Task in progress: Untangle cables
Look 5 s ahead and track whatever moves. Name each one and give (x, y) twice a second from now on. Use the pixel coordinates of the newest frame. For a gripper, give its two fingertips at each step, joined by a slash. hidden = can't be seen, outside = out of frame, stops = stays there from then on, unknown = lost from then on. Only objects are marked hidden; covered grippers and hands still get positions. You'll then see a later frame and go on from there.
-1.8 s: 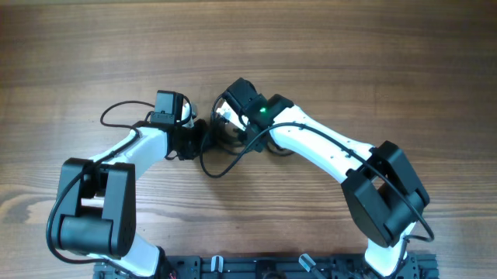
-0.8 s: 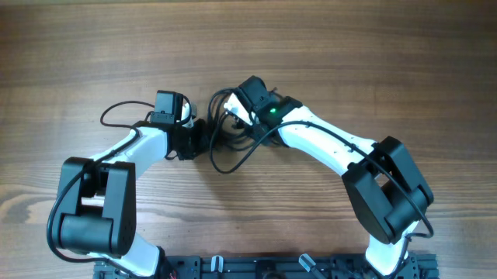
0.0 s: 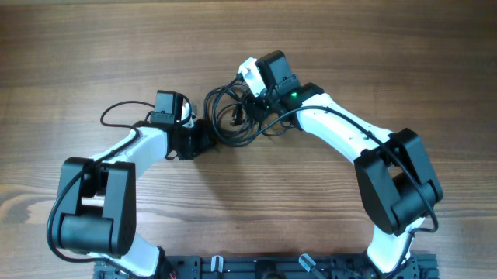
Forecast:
short black cable: (233, 116) (233, 118) (233, 118) (233, 114) (233, 112) (235, 107) (235, 113) (236, 119) (239, 127) (242, 135) (236, 132)
long black cable: (231, 115) (231, 116) (231, 115) (231, 112) (231, 110) (232, 105) (233, 108) (234, 111) (243, 115) (252, 118) (247, 114)
black cable with silver plug: (227, 115) (227, 116) (227, 115) (228, 112) (228, 110) (230, 105) (231, 109) (232, 113) (242, 116) (251, 119) (246, 116)
robot's left gripper: (215, 143)/(216, 142) (215, 143)/(216, 142) (215, 143)/(216, 142) (215, 143)/(217, 142) (215, 143)/(217, 142) (215, 143)/(217, 142) (215, 143)/(216, 142) (214, 143)/(215, 143) (191, 102)/(198, 96) (231, 107)/(241, 119) (199, 118)/(200, 118)
robot's right gripper: (244, 103)/(257, 92) (245, 115)/(256, 100) (251, 118)/(256, 101) (251, 110)/(253, 104) (255, 110)/(257, 101) (256, 107)/(256, 107) (239, 121)/(239, 120) (239, 86)/(239, 85) (246, 87)/(247, 86) (246, 92)/(246, 92) (246, 92)/(246, 92)

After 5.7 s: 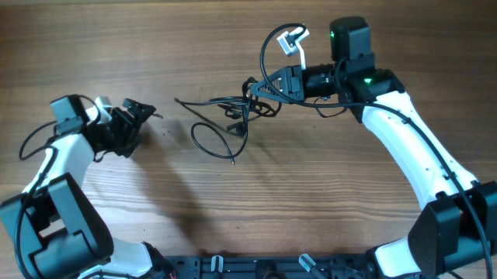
short black cable: (228, 129) (228, 129) (233, 126) (230, 137) (221, 146) (221, 146) (221, 147) (220, 145) stops
long black cable: (239, 109) (244, 111) (245, 107) (247, 115) (238, 120) (237, 120) (241, 131) stops
black cable with silver plug: (239, 112) (243, 113) (245, 110) (247, 118) (239, 124) (238, 124) (241, 133) stops
robot's left gripper: (143, 135)/(156, 110) (204, 100)/(209, 103) (207, 102)/(219, 102) (223, 97)/(222, 113) (225, 106)/(225, 108) (185, 98)/(193, 94) (215, 103)/(213, 90) (183, 85)/(179, 76) (166, 87)/(152, 57) (165, 102)/(163, 72) (207, 124)/(218, 97)
robot's right gripper: (252, 90)/(253, 90) (253, 90)/(253, 90) (256, 89)/(256, 89) (253, 100)/(253, 100) (238, 114)/(238, 113) (238, 114)/(238, 113) (238, 114)/(238, 113) (237, 111)/(237, 111) stops

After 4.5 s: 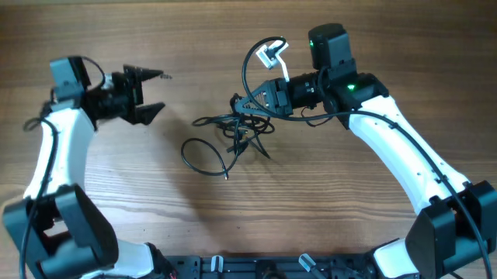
short black cable: (220, 142) (220, 142) (220, 142) (220, 116) (290, 115) (353, 114) (390, 110) (426, 106) (425, 103) (416, 99) (418, 95)
long black cable: (241, 129) (241, 129) (244, 129) (208, 124) (188, 115) (177, 108) (202, 106) (226, 104) (235, 103) (230, 110) (225, 114)
black cable with silver plug: (241, 131) (241, 131) (243, 132) (203, 126) (183, 123) (172, 120) (195, 119) (218, 119) (227, 119) (220, 122) (215, 124)
robot's left gripper: (165, 102)/(163, 72) (207, 124)/(218, 97) (225, 125)/(232, 109) (189, 118)/(189, 118) (158, 112)/(158, 112) (132, 117)/(132, 117) (169, 104)/(169, 104) (210, 103)/(210, 103) (209, 103)/(209, 103) (196, 103)/(202, 100) (169, 107)/(192, 92)
robot's right gripper: (237, 108)/(237, 108) (237, 108)/(237, 108) (237, 108)/(237, 108) (233, 93)/(233, 93) (295, 90)/(296, 90) (412, 108)/(413, 109) (414, 101)/(414, 101) (435, 104)/(436, 105) (463, 95)/(466, 95) (387, 81)/(420, 90) (309, 103)/(336, 111)

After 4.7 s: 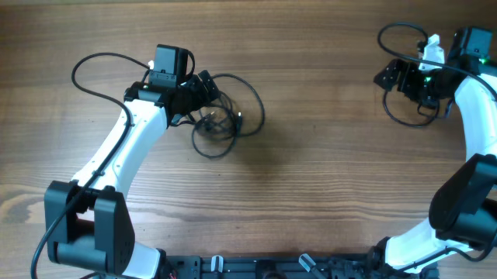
robot's left gripper: (184, 107)/(215, 89) (168, 102)/(172, 100) (155, 111)/(180, 94) (166, 103)/(177, 96) (173, 100)/(173, 100) stops
robot's right gripper: (375, 80)/(404, 93) (270, 109)/(298, 115) (258, 105)/(285, 127) (260, 102)/(284, 129) (260, 88)/(279, 120) (283, 80)/(279, 117) (249, 110)/(264, 126) (210, 140)/(223, 154) (217, 139)/(224, 147) (216, 136)/(224, 145) (219, 142)/(219, 142)

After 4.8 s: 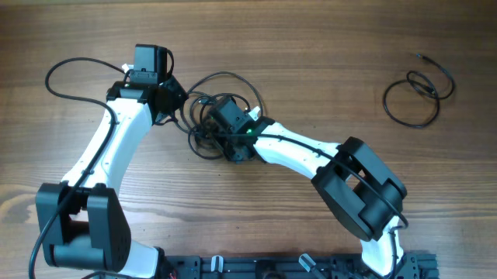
long black cable: (221, 113) (224, 114) (226, 115) (228, 115) (231, 113) (233, 113) (242, 109) (276, 109) (318, 112) (326, 112) (326, 112)
black cable with silver plug: (213, 124) (216, 123) (220, 121) (224, 120) (228, 118) (229, 117) (205, 120) (197, 116) (241, 138) (252, 143) (252, 142)
robot's left gripper: (171, 100)/(174, 98) (187, 98)/(196, 95) (199, 107)/(209, 101) (172, 111)/(191, 100) (206, 119)/(211, 120) (209, 124)/(221, 126) (171, 118)/(176, 117) (160, 121)/(193, 112) (160, 113)/(179, 97) (209, 117)/(234, 119) (208, 123)/(216, 124)
robot's right gripper: (217, 141)/(221, 145) (239, 119)/(240, 119) (246, 111)/(246, 111) (249, 109)/(249, 109) (254, 106)/(254, 106) (254, 105)/(254, 105) (324, 110)/(324, 110) (404, 124)/(405, 124) (433, 128)/(433, 128) (407, 122)/(407, 122) (407, 122)/(407, 122)

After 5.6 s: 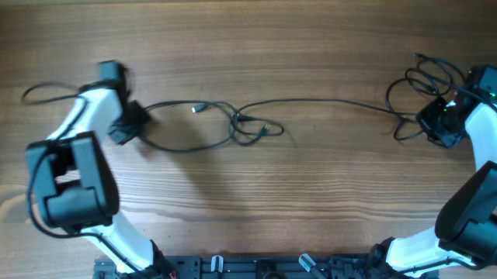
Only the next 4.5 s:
long black cable: (326, 109) (355, 99) (376, 89) (378, 87) (359, 112) (352, 122) (351, 122) (360, 129) (377, 139) (394, 149)
black cable with silver plug: (203, 125) (202, 123) (201, 121) (203, 119) (203, 119) (208, 118) (212, 117) (214, 115) (215, 113) (217, 111)
robot's left gripper: (138, 133)/(138, 133) (126, 139)/(126, 139) (132, 134)/(132, 132) (140, 129)/(140, 127) (140, 129)/(141, 128) (142, 127)/(142, 127) (157, 120)/(157, 119) stops
robot's right gripper: (424, 127)/(425, 127) (477, 130)/(477, 130) outside outside (387, 72)/(423, 90) (278, 112)/(296, 112) (268, 123)/(287, 122) (270, 112)/(272, 112) (337, 74)/(339, 75) (383, 93)/(406, 113)

